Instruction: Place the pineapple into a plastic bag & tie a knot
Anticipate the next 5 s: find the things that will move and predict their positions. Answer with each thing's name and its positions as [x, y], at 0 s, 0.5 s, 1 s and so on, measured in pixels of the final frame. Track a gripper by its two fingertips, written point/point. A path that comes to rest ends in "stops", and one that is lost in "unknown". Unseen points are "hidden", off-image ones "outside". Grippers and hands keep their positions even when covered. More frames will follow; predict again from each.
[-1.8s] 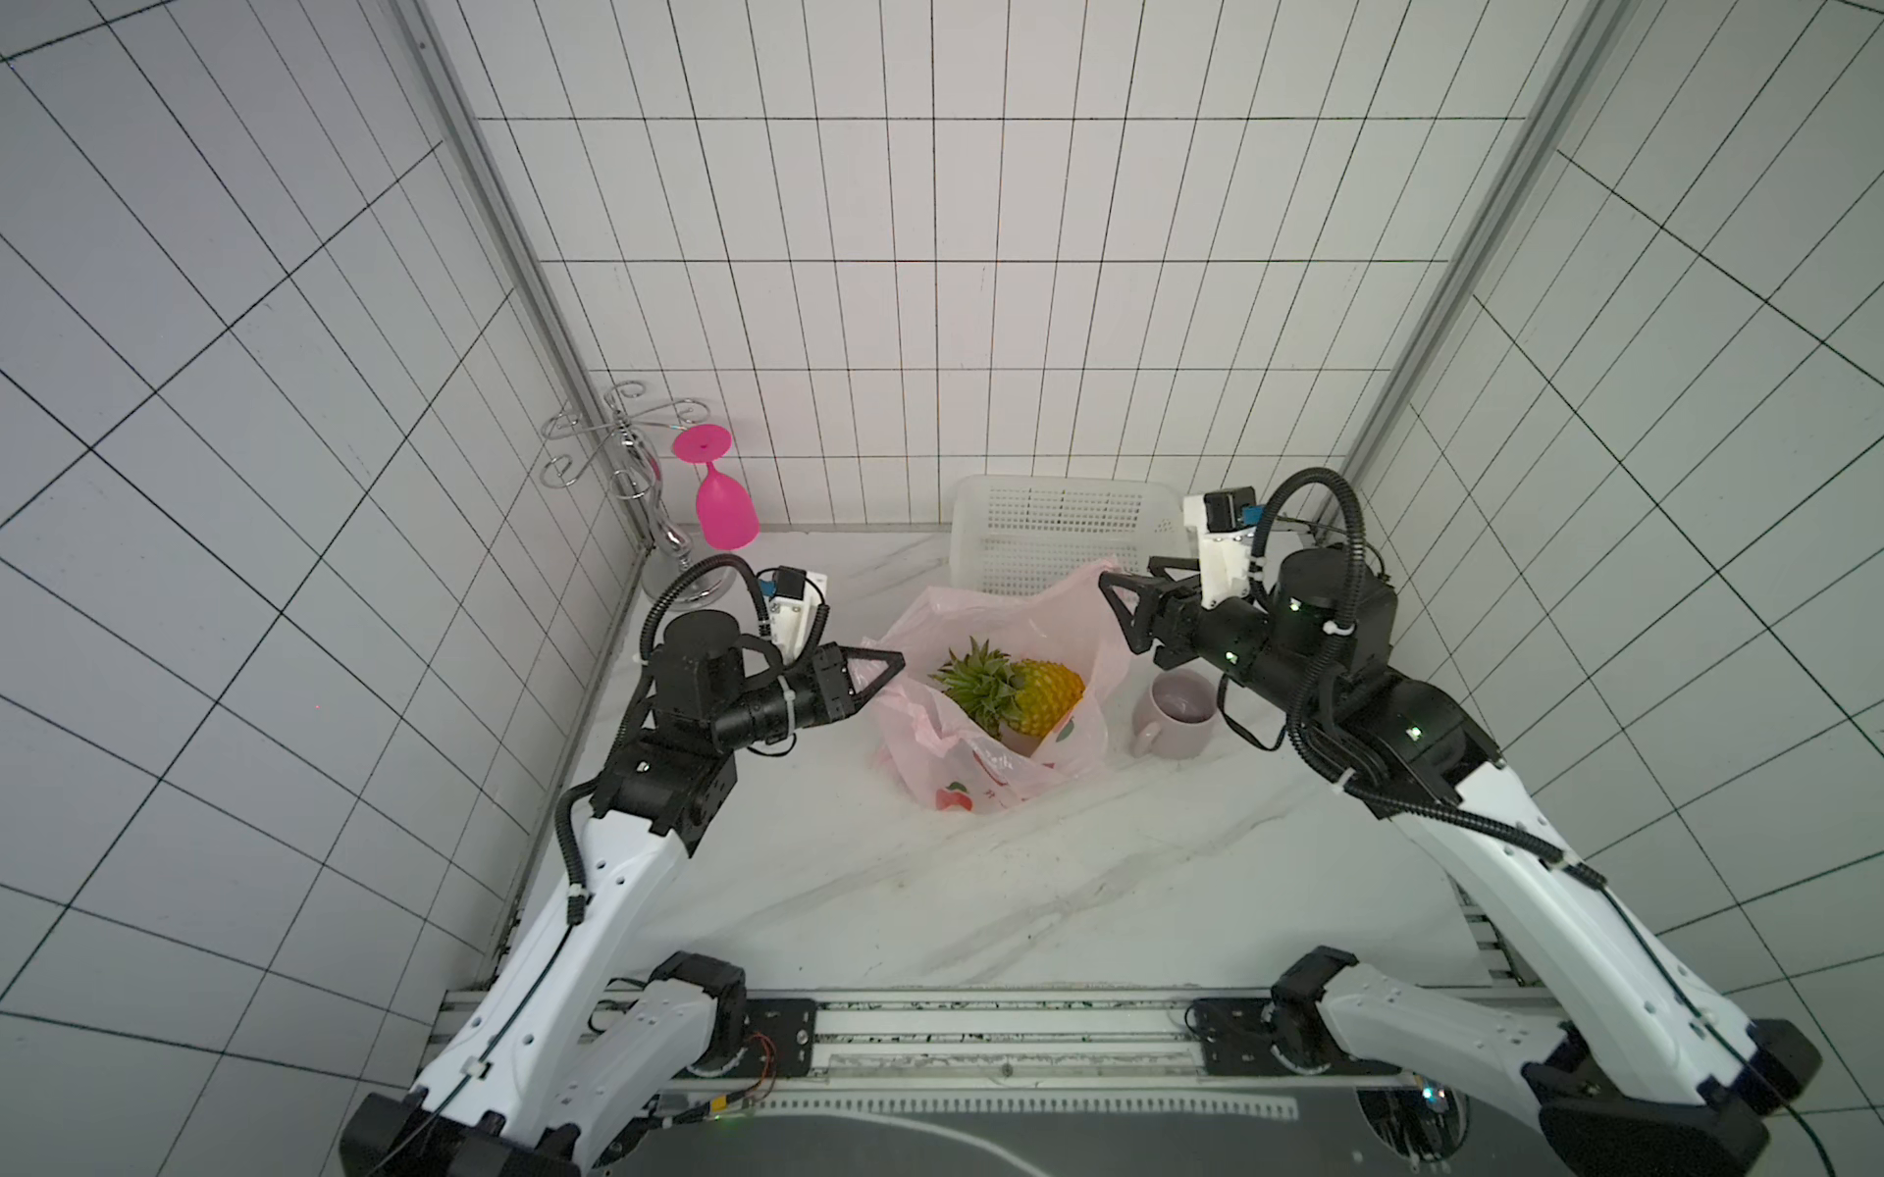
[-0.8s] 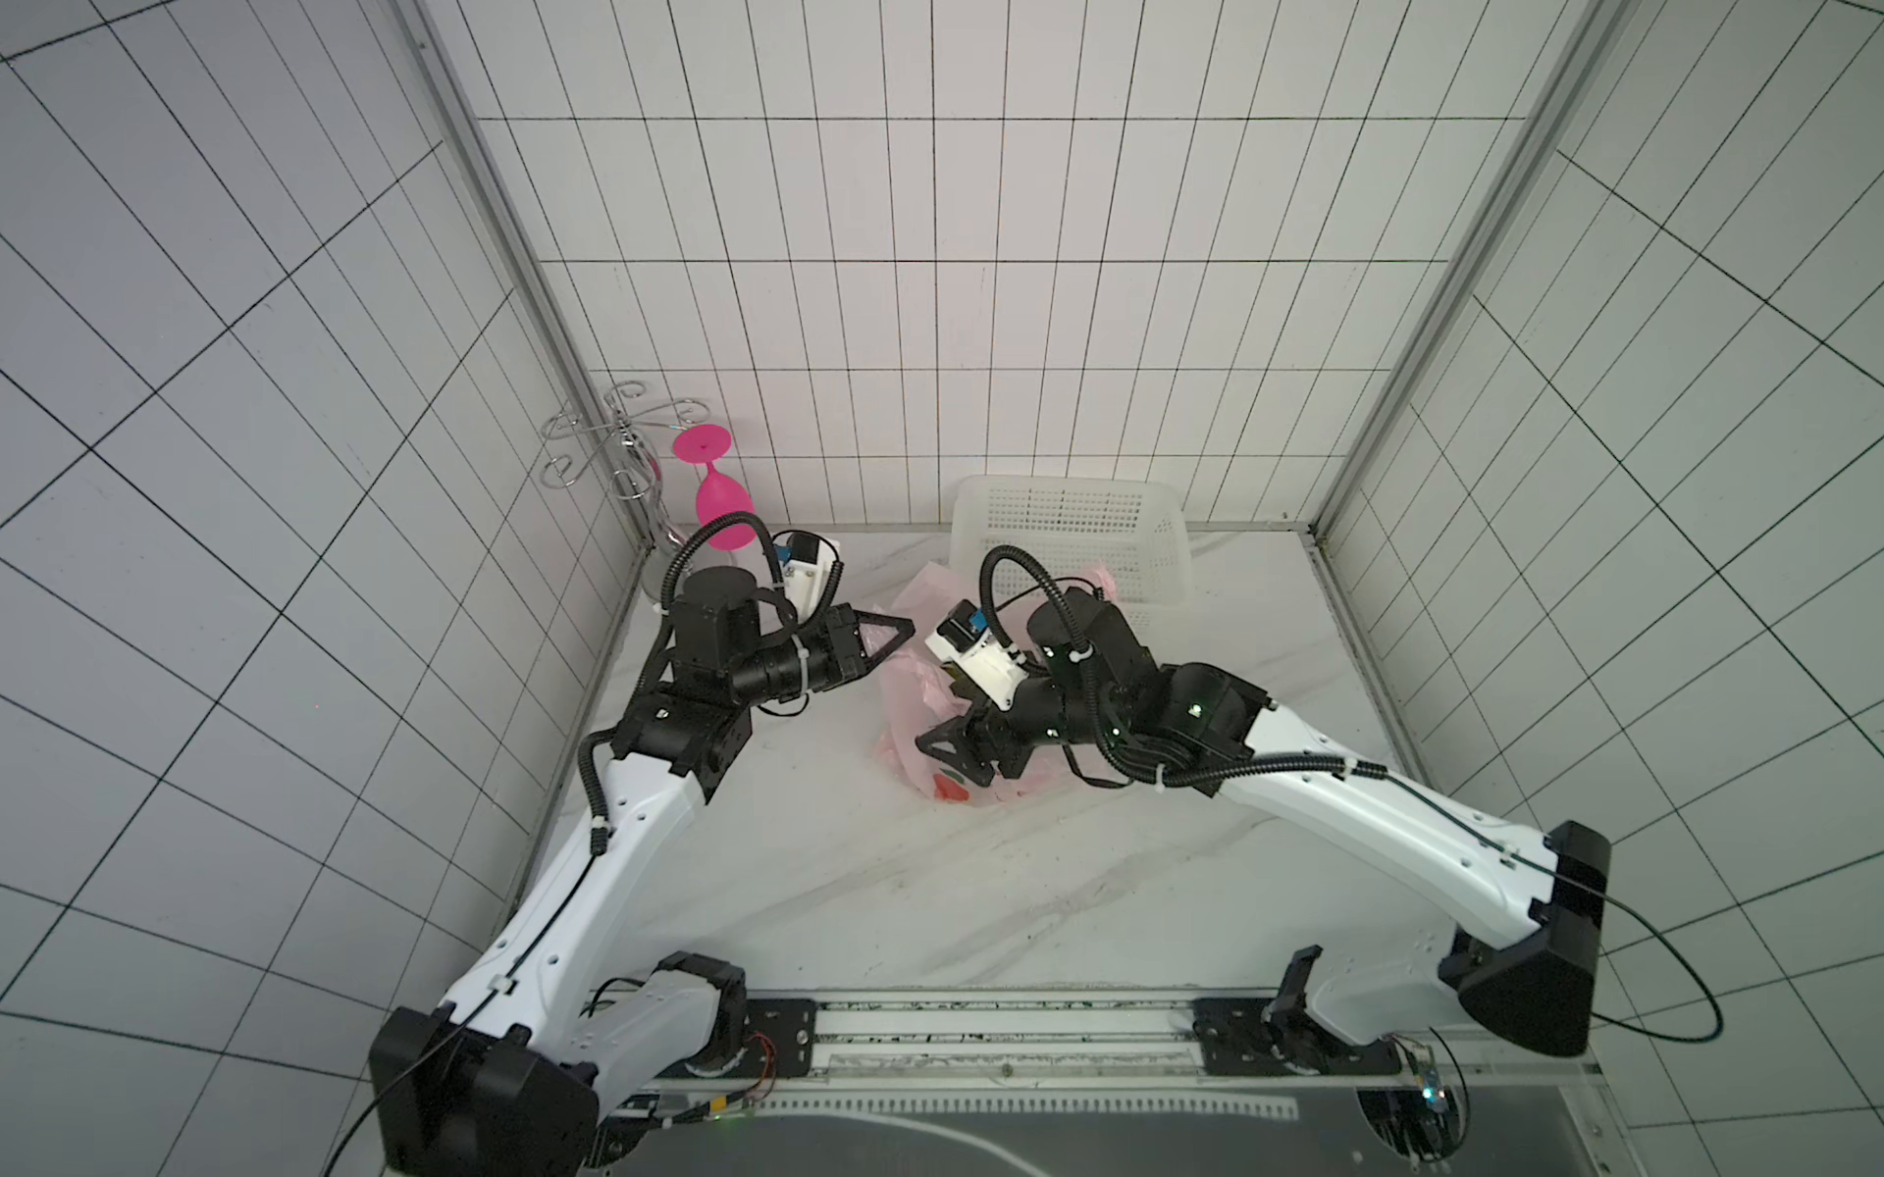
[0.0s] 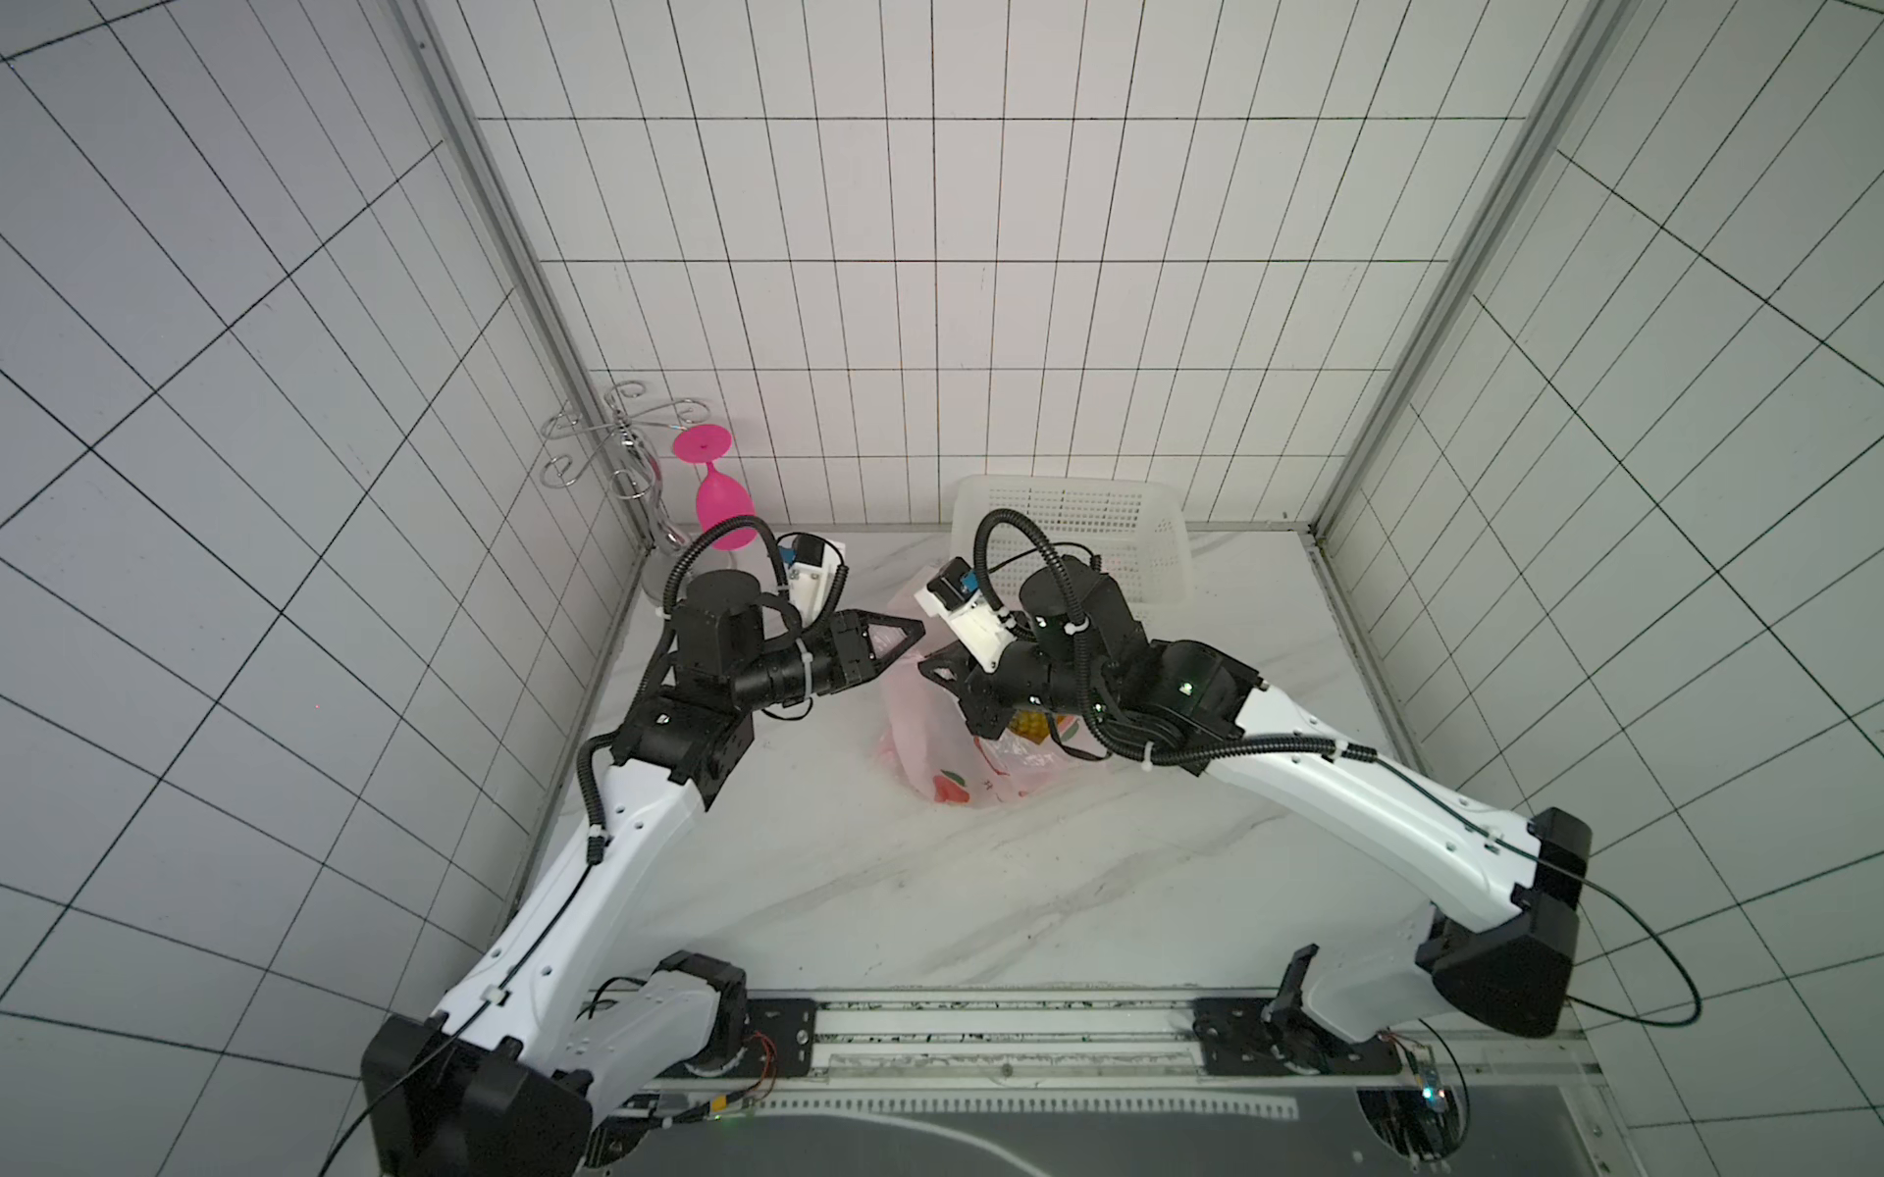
robot's left gripper: [913, 633]/[922, 628] [811, 603]/[847, 611] [825, 599]/[885, 653] [891, 590]/[947, 638] [922, 611]/[954, 635] [867, 598]/[932, 632] [920, 607]/[956, 634] [939, 616]/[958, 629] [938, 620]/[939, 620] stops
robot's right gripper: [921, 668]/[922, 667] [917, 606]/[918, 604] [882, 610]/[883, 609] [899, 587]/[899, 586] [896, 577]/[897, 576] [891, 581]/[892, 580] [899, 570]/[900, 569] [908, 555]/[909, 554] [1002, 571]/[1049, 544] [1000, 648]/[1046, 614] [1023, 615]/[1024, 614]

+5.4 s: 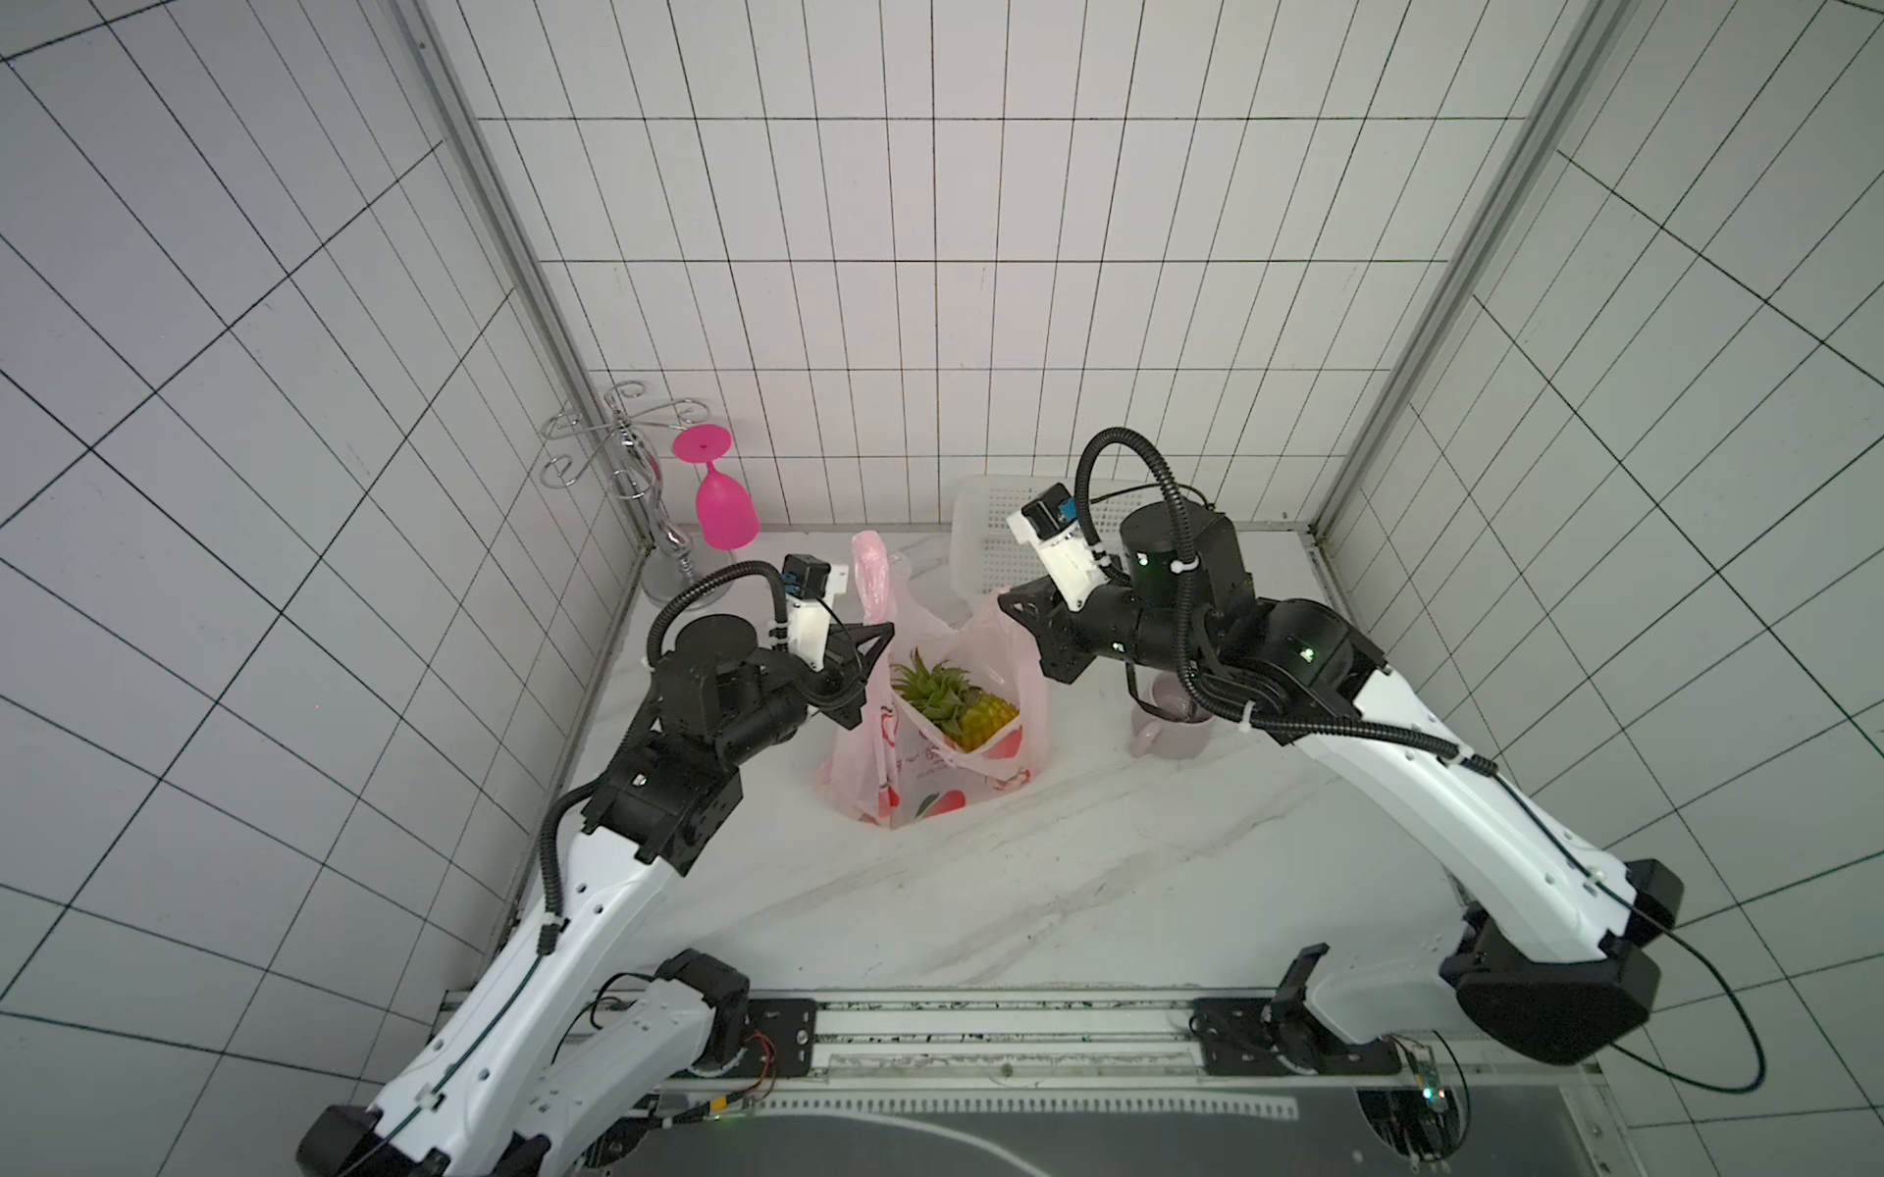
pink plastic bag: [933, 703] [913, 736] [930, 742] stops
pineapple: [960, 706] [933, 736] [936, 753] [938, 762] [937, 767] [936, 766] [933, 767] [928, 768] stops
robot's left gripper: [891, 628]/[891, 629] [913, 658]/[913, 658] [938, 650]/[940, 651] [960, 673]/[965, 679] [974, 681]/[987, 698] [971, 680]/[995, 717] [972, 678]/[993, 713] [987, 685]/[995, 697] [985, 689]/[985, 689] [985, 689]/[986, 689] [962, 663]/[963, 664]
robot's right gripper: [999, 604]/[1000, 603] [970, 623]/[971, 621] [943, 672]/[943, 670] [939, 683]/[939, 681] [958, 669]/[959, 667] [953, 672]/[953, 671] [942, 666]/[943, 665] [934, 655]/[934, 654] [974, 642]/[988, 609] [970, 636]/[983, 615] [939, 606]/[939, 605]

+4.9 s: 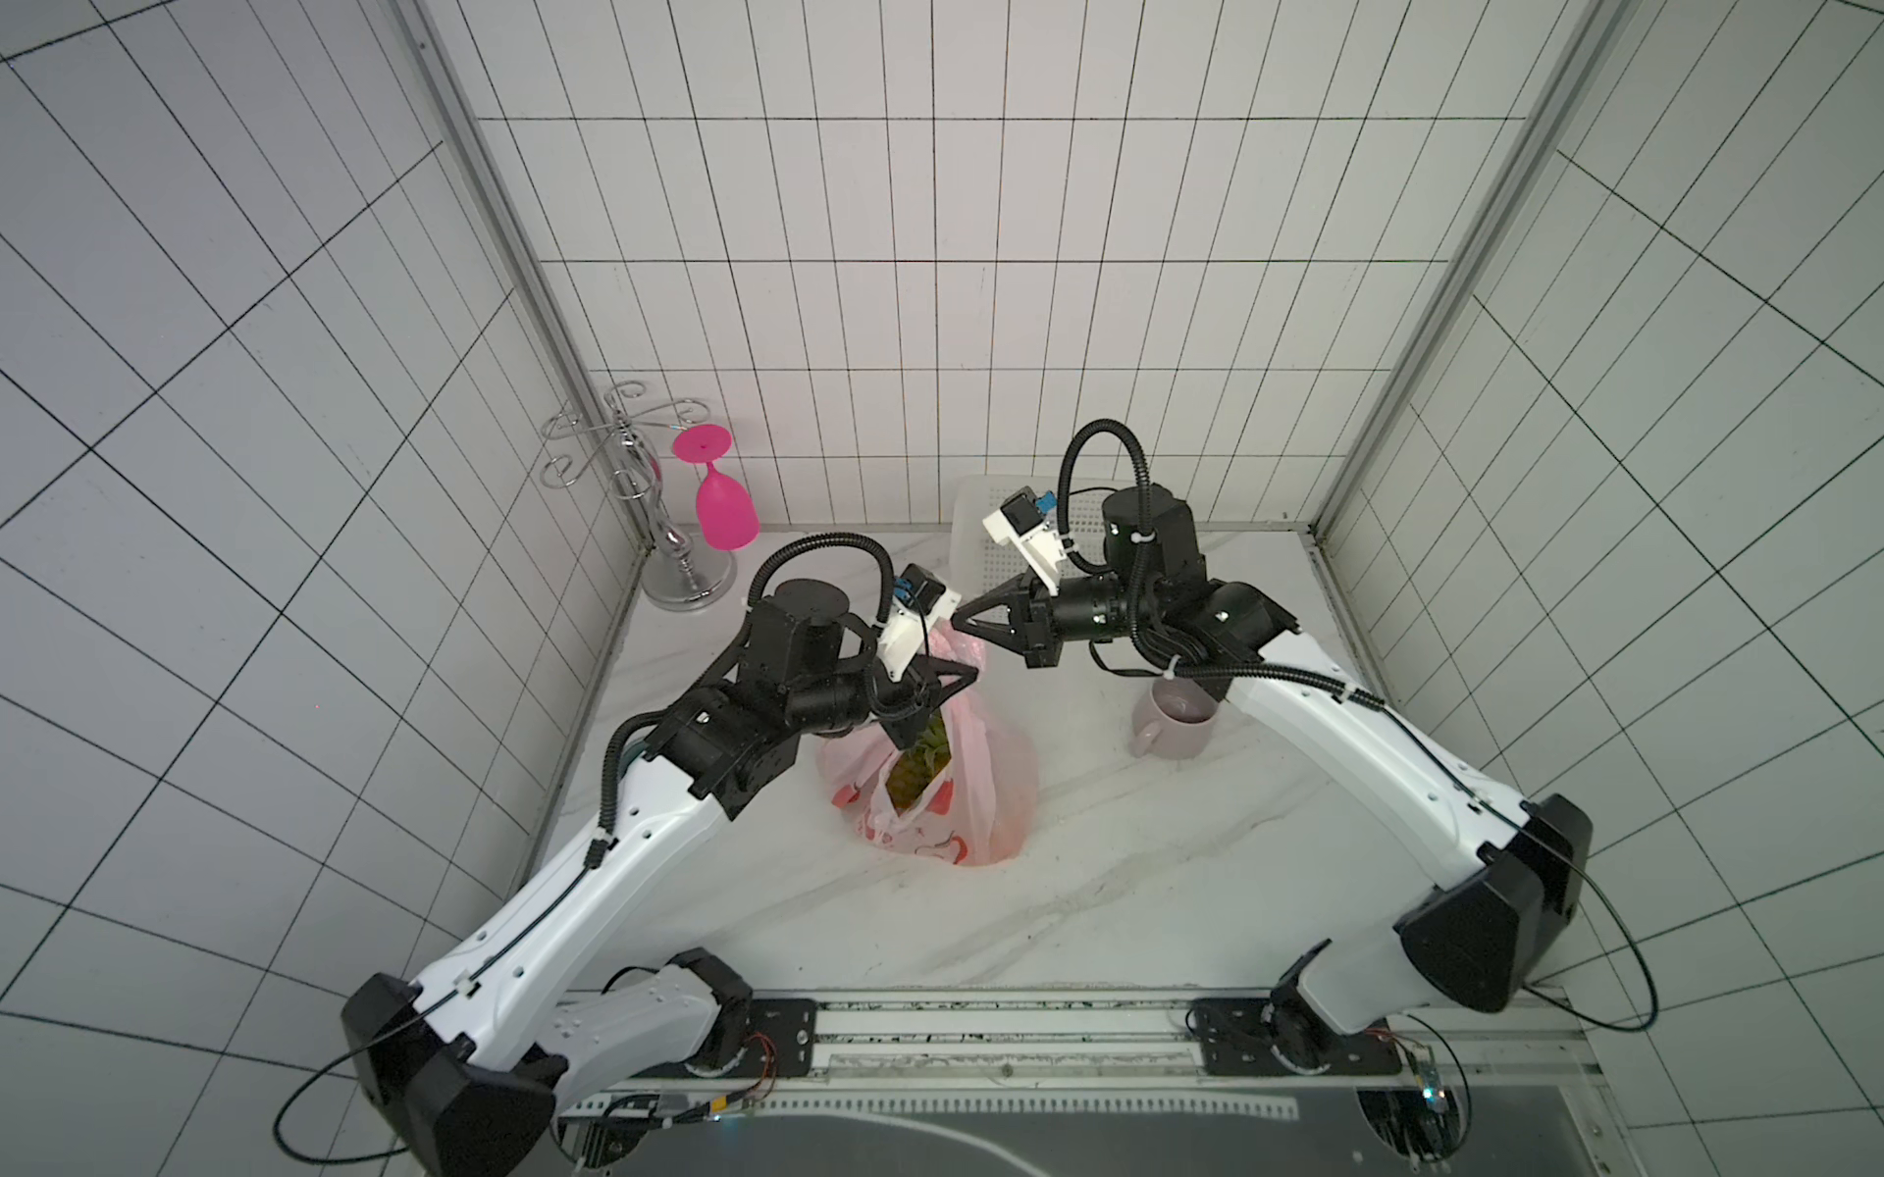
robot's left gripper: [975, 674]/[975, 675] [948, 639]/[948, 640] [963, 649]/[963, 649] [961, 648]/[964, 650] [974, 665]/[983, 671] [965, 655]/[965, 655] [952, 663]/[952, 664] [947, 688]/[948, 689] [946, 663]/[947, 663] [942, 642]/[950, 647] [934, 653]/[935, 653]
robot's right gripper: [951, 622]/[951, 622] [918, 573]/[918, 572] [939, 590]/[939, 590] [969, 608]/[970, 607] [977, 614]/[978, 614] [975, 638]/[975, 637] [952, 736]/[953, 736] [943, 737]/[944, 736] [961, 613]/[962, 613] [917, 625]/[917, 625] [927, 604]/[928, 604]

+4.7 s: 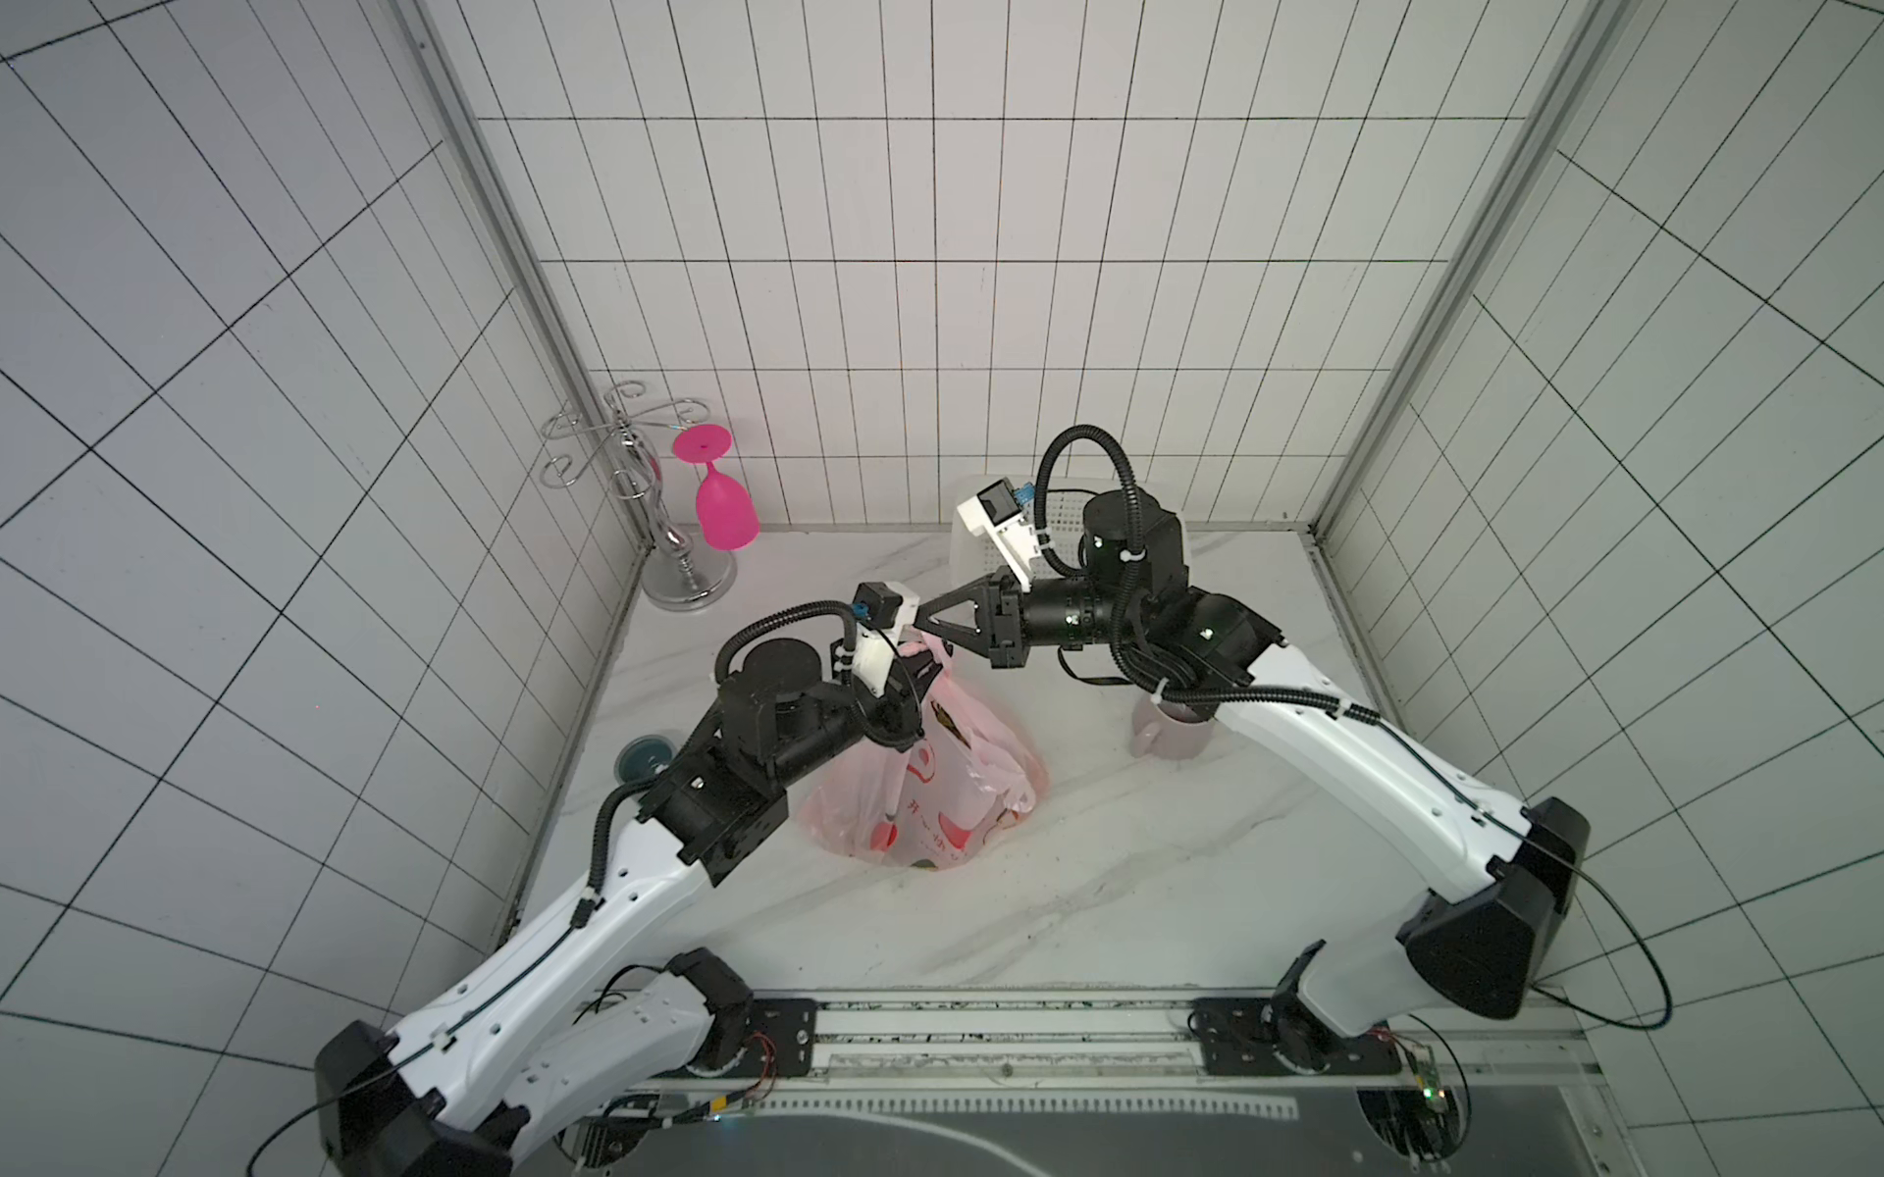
robot's right gripper: [913, 619]/[914, 619] [933, 602]/[933, 602] [923, 602]/[923, 601] [918, 596]/[919, 595] [903, 601]/[904, 600] [874, 592]/[874, 591] [922, 618]/[923, 617] [962, 672]/[963, 671] [956, 681]/[956, 681] [978, 655]/[993, 645] [958, 658]/[972, 638]

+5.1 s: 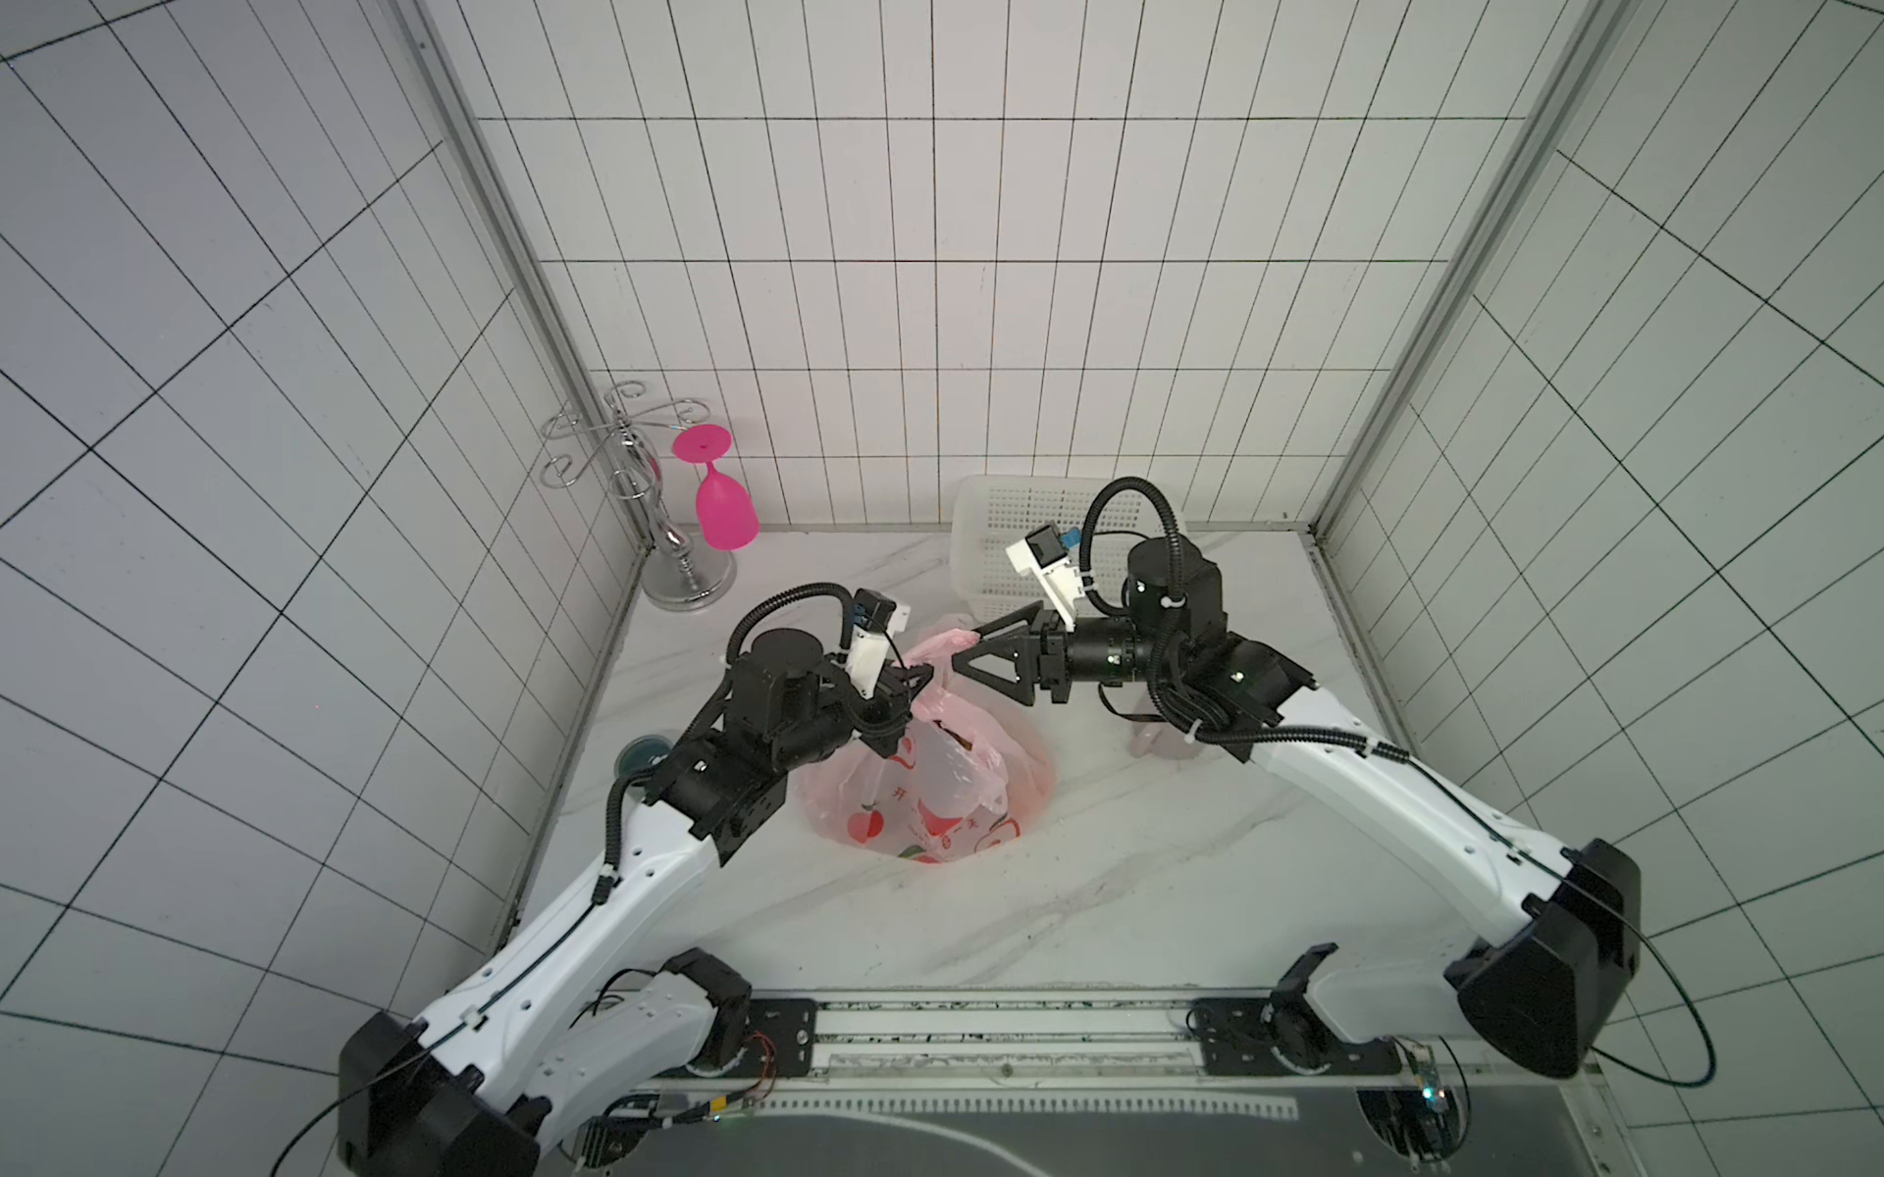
robot's left gripper: [931, 672]/[931, 672] [936, 676]/[936, 676] [936, 676]/[938, 678] [934, 671]/[941, 677] [942, 662]/[943, 663] [942, 683]/[943, 683] [919, 700]/[931, 707] [917, 704]/[940, 715] [922, 691]/[939, 696] [939, 695]/[940, 695] [957, 682]/[958, 683]
robot's right gripper: [953, 662]/[967, 641] [939, 640]/[957, 623] [942, 620]/[943, 619] [948, 605]/[949, 605] [961, 651]/[962, 650] [922, 728]/[922, 727] [930, 713]/[931, 713] [926, 717]/[926, 717] [920, 729]/[920, 729] [917, 750]/[921, 743] [973, 679]/[990, 647]

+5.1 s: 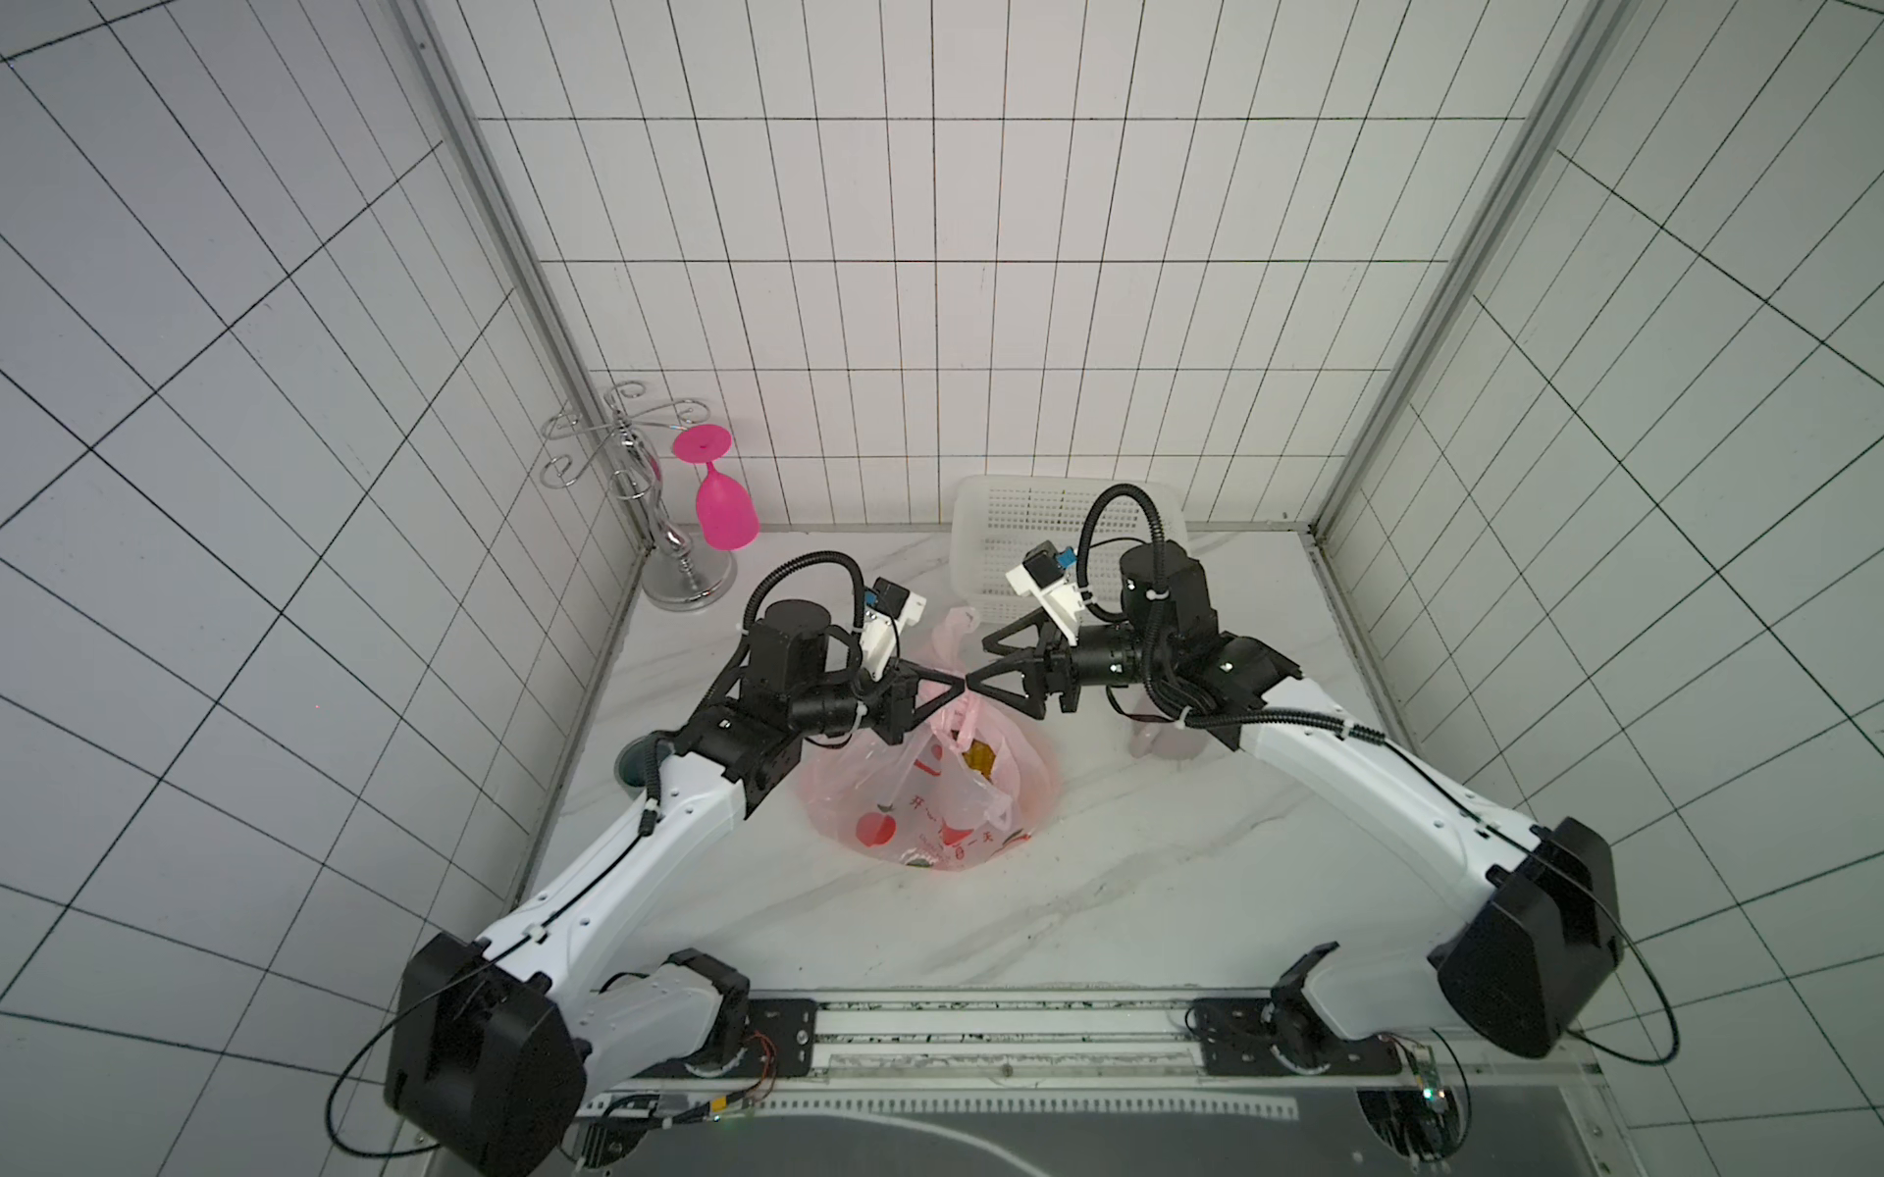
robot's left gripper: [962, 685]/[962, 686] [968, 682]/[969, 682] [963, 684]/[967, 686] [910, 682]/[937, 700] [916, 711]/[949, 732] [922, 721]/[922, 721] [914, 722]/[915, 723] [936, 720]/[936, 720] [979, 745]/[980, 745] stops
robot's right gripper: [967, 681]/[983, 647] [944, 739]/[957, 701] [942, 718]/[946, 711] [953, 700]/[954, 698] [950, 705]/[950, 704] [952, 705]/[956, 698] [967, 683]/[967, 682] [971, 644]/[972, 643] [969, 643]/[969, 643] [969, 636]/[969, 635] [947, 652]/[947, 651]

